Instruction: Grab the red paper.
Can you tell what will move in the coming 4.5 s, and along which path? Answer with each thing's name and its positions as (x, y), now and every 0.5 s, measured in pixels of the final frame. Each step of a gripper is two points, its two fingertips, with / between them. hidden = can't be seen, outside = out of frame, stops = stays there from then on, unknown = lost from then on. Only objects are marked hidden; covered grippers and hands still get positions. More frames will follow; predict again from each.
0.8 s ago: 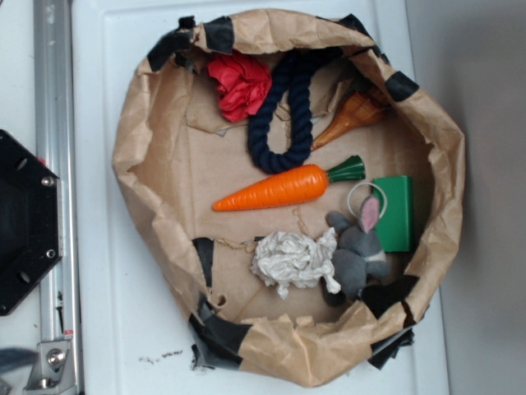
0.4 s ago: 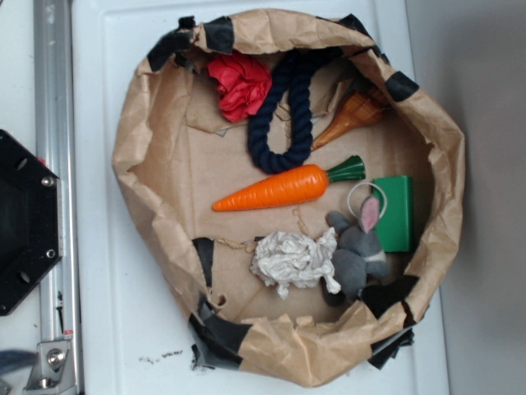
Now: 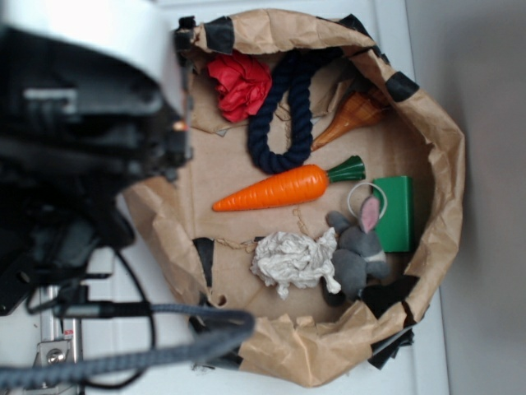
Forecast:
robot's right gripper: (96, 115)/(85, 241) (208, 126)/(176, 226) (210, 126)/(177, 226) (279, 129)/(220, 200) (287, 107)/(220, 147) (287, 106)/(220, 146) (277, 98)/(218, 137) (257, 85)/(218, 114) (257, 89)/(225, 115) (267, 130)/(236, 156)

